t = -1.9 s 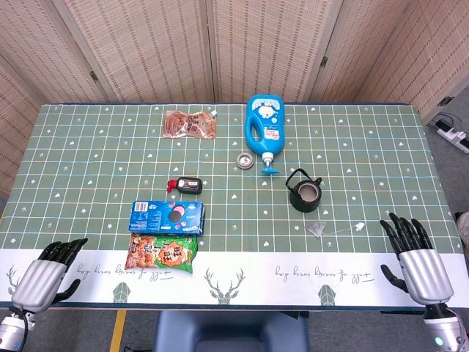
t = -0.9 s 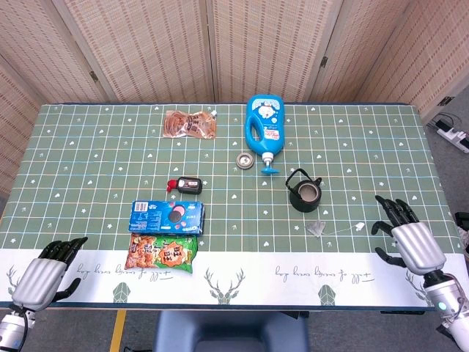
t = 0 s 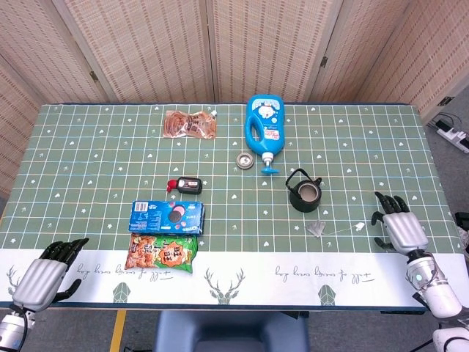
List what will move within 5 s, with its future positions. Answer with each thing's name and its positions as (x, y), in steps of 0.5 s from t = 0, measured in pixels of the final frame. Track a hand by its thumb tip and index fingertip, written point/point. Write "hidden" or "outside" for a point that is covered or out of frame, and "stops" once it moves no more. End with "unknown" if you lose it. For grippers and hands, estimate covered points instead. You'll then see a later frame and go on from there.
pyramid tea bag with string and tag: (317, 228) (317, 228) (317, 228) (317, 228) (317, 228) (317, 228) (316, 226) (315, 213) (312, 199) (312, 191) (311, 196)
right robot hand: (376, 238)/(373, 224) (372, 235)/(372, 225) (365, 232)/(364, 220) (361, 231)/(360, 219) (361, 230)/(360, 222) (361, 228)/(361, 224) (356, 220)/(357, 216) (336, 199)/(337, 194) (327, 179)/(327, 174) (328, 169)/(329, 165) (331, 176)/(332, 171)

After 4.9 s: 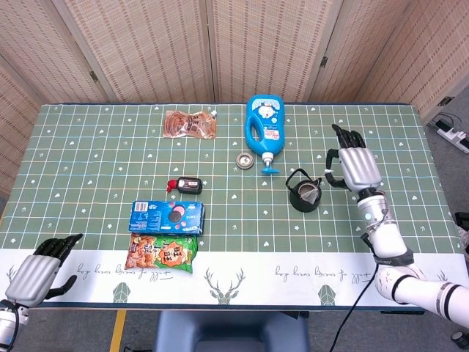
right robot hand: (327, 174)/(328, 169) (345, 183)/(347, 177) (346, 191)/(344, 182) (361, 212)/(354, 174) (352, 232)/(340, 194) (338, 240)/(323, 204) (322, 232)/(308, 197) (317, 229)/(304, 195) (315, 228)/(303, 195) (324, 227)/(310, 192) (364, 243)/(357, 203)

